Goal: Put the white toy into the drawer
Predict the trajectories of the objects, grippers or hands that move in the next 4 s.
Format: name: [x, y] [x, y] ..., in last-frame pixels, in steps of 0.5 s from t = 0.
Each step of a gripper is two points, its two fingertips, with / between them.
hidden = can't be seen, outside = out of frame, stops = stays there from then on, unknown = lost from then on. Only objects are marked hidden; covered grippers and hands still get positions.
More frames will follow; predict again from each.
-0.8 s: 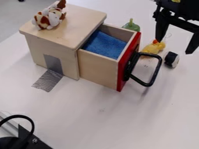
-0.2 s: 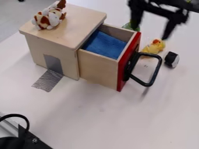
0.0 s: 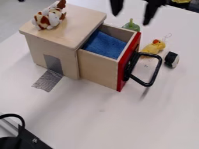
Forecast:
white and brown plush toy: [50, 17] [50, 17] [50, 17] [50, 17] [50, 17] [53, 15] [81, 19] [108, 25] [109, 30]
black robot gripper: [115, 16]/[145, 25] [53, 8]/[77, 14] [30, 3]/[51, 10] [27, 6]/[44, 13] [33, 20]/[46, 26] [40, 27]/[50, 30] [69, 31]/[81, 33] [97, 37]/[113, 38] [97, 40]/[116, 43]

